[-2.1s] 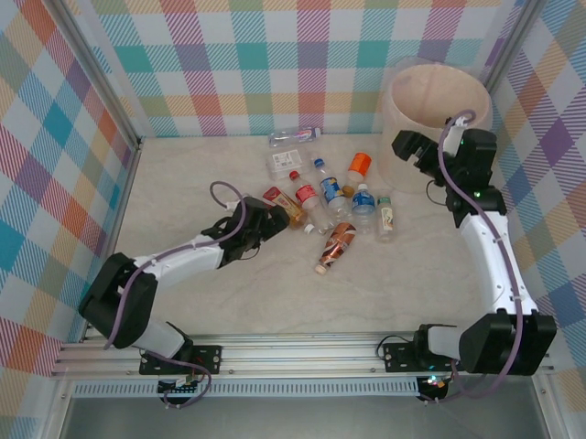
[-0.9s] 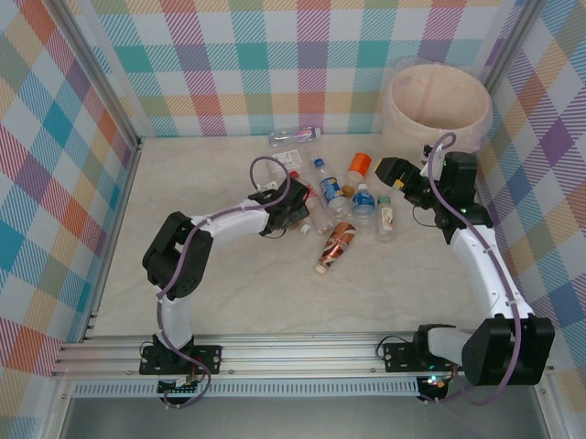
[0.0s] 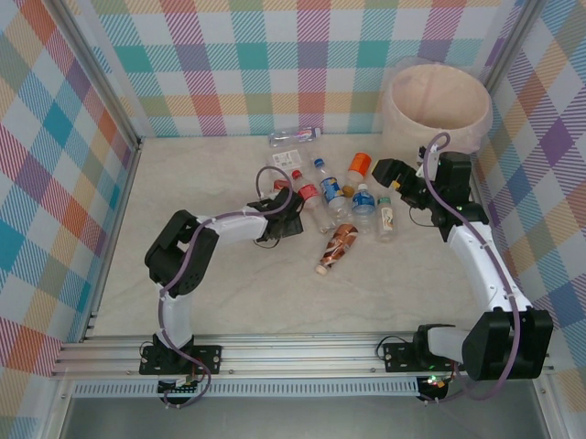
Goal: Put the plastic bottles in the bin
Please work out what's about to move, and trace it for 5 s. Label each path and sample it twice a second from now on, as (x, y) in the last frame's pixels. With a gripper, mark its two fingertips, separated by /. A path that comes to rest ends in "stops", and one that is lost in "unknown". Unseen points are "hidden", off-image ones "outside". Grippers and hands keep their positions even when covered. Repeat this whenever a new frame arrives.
gold and red tea bottle: (280, 206) (277, 207) (279, 206) (298, 207) (317, 209) (329, 210) (339, 204) (357, 179) (387, 134) (425, 89) (428, 90)
brown coffee bottle: (338, 248) (345, 252) (350, 255) (355, 262) (360, 269) (363, 272) (363, 272) (359, 267) (354, 260) (356, 263) (359, 266)
robot's left gripper: (266, 230)/(291, 224) (258, 219)/(287, 218) (270, 218)/(287, 220) (281, 213)/(298, 215) (310, 220)/(323, 225) (314, 226)/(330, 232) (308, 217)/(333, 224) (252, 209)/(284, 204) (223, 221)/(255, 209) (218, 224)/(250, 211) (217, 227)/(248, 213)
robot's right gripper: (373, 169)/(392, 183) (373, 170)/(393, 184) (365, 173)/(386, 186) (334, 195)/(353, 210) (318, 184)/(335, 199) (323, 186)/(335, 197) (331, 183)/(345, 192) (364, 155)/(381, 163) (395, 101)/(414, 110) (442, 48)/(464, 58) (438, 71)/(460, 79)

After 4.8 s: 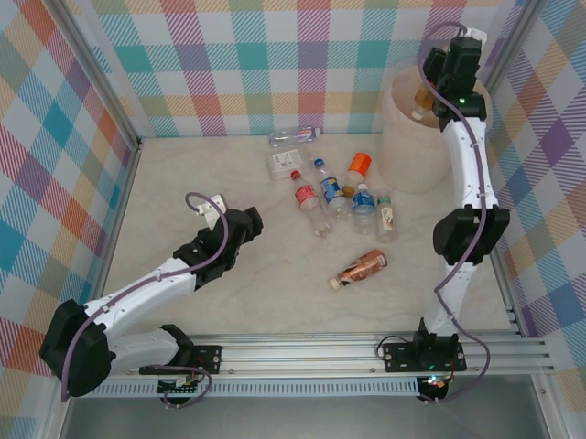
brown coffee bottle: (361, 269) (356, 262) (356, 263) (359, 266) (359, 266) (357, 265) (358, 266) (357, 265) (358, 250) (359, 225) (377, 166)
robot's left gripper: (217, 225)/(248, 212) (219, 228)/(250, 215) (221, 230)/(252, 217) (225, 233)/(255, 222) (225, 233)/(255, 220) (256, 221)/(284, 216) (257, 220)/(285, 216) (254, 222)/(283, 218) (253, 224)/(282, 219) (252, 225)/(281, 219) (260, 226)/(287, 219)
robot's right gripper: (440, 55)/(462, 64) (432, 76)/(461, 86) (420, 74)/(453, 84) (406, 98)/(438, 111) (384, 191)/(409, 210) (358, 237)/(381, 261) (356, 249)/(374, 272) (356, 252)/(369, 268) (353, 244)/(366, 255) (359, 213)/(372, 220) (367, 147)/(383, 151)

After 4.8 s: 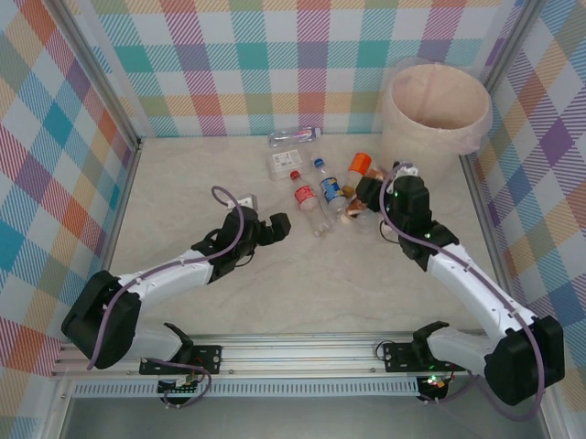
brown coffee bottle: (363, 195) (396, 123) (417, 112) (435, 116) (450, 119) hidden hidden (452, 127) stops
robot's left gripper: (256, 226)/(283, 219) (262, 224)/(289, 217) (255, 220)/(282, 212) (249, 222)/(276, 214) (248, 224)/(275, 215) (250, 228)/(277, 218) (268, 221)/(294, 210) (269, 226)/(297, 214) stops
robot's right gripper: (363, 180)/(377, 185) (392, 105)/(408, 110) (438, 71)/(455, 77) (452, 81)/(471, 87) (445, 87)/(475, 95) (439, 85)/(474, 97) (423, 109)/(453, 123) (394, 175)/(420, 189) (378, 214)/(407, 228) (383, 219)/(411, 232) (375, 215)/(404, 222)

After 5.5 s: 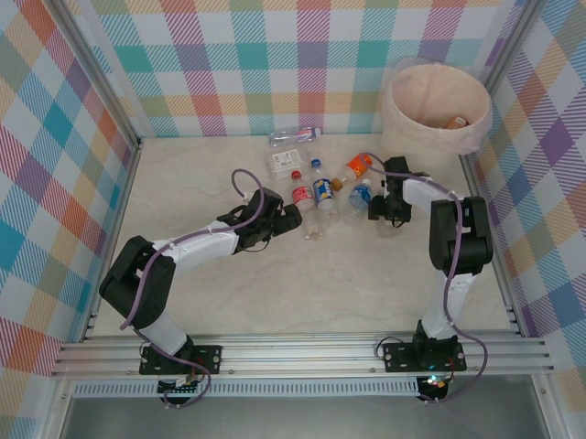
clear bottle with green and white label: (385, 211) (377, 203) (377, 147) (415, 93) (425, 88) (408, 104) hidden hidden hidden hidden hidden
robot's left gripper: (266, 228)/(294, 216) (266, 228)/(294, 217) (263, 230)/(290, 218) (266, 227)/(293, 215) (266, 225)/(294, 214) (276, 225)/(303, 218) (286, 224)/(315, 218) (289, 222)/(318, 216) (296, 223)/(319, 219) (299, 224)/(314, 221) (287, 220)/(302, 219)
robot's right gripper: (375, 217)/(394, 218) (368, 209)/(384, 210) (362, 160)/(376, 161) (405, 83)/(422, 89) (422, 80)/(439, 86) (401, 82)/(426, 91) (397, 88)/(422, 99) (380, 138)/(403, 148) (382, 140)/(405, 150) (373, 145)/(396, 155) (344, 159)/(367, 168)

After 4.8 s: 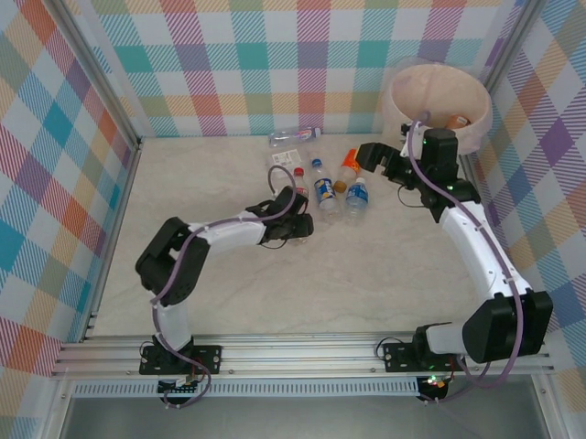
red-capped cola bottle: (299, 206) (300, 193) (302, 185) (309, 185) (316, 180) hidden hidden hidden (454, 104) (439, 114) (429, 121)
robot's left gripper: (291, 227)/(306, 225) (292, 212)/(306, 214) (299, 210)/(311, 213) (302, 213)/(314, 216) (290, 210)/(315, 215) (251, 210)/(281, 205) (245, 212)/(275, 204) (244, 215)/(274, 206) (248, 220)/(278, 212) stops
robot's right gripper: (357, 153)/(380, 161) (317, 168)/(337, 173) (297, 162)/(312, 164) (297, 169)/(307, 171) (321, 151)/(334, 152) (380, 105)/(401, 105) (433, 40)/(458, 42) (446, 71)/(468, 70) (452, 82)/(478, 81) (441, 91)/(474, 92) (427, 79)/(464, 88)

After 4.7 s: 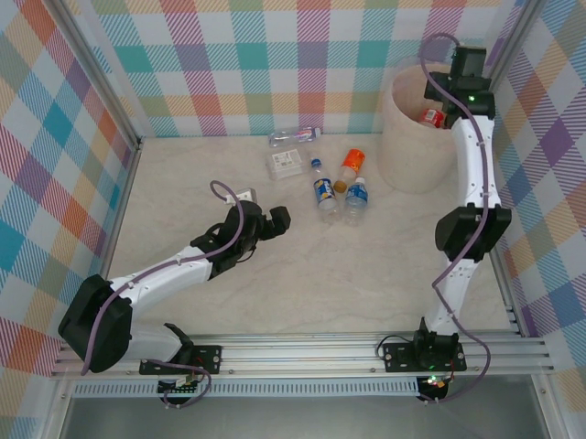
blue-label water bottle with white cap: (356, 201) (356, 201) (356, 201) (356, 201) (356, 197) (356, 194) (375, 151) (413, 97) (432, 97) (424, 123) hidden
white bin with plastic liner: (433, 125) (433, 125) (433, 125) (433, 125) (433, 125) (433, 125) (433, 125) (433, 125) (433, 128) (434, 135) (434, 138)
robot's left gripper: (252, 221)/(281, 212) (250, 222)/(279, 212) (244, 227)/(272, 214) (236, 230)/(263, 214) stops
robot's right gripper: (439, 83)/(474, 87) (410, 93)/(443, 104) (359, 137)/(389, 144) (345, 192)/(372, 201) (346, 200)/(369, 208) (348, 202)/(365, 207) (357, 158)/(375, 161) (410, 93)/(428, 99) (420, 99)/(438, 106) (415, 120)/(434, 129) (415, 116)/(442, 127)

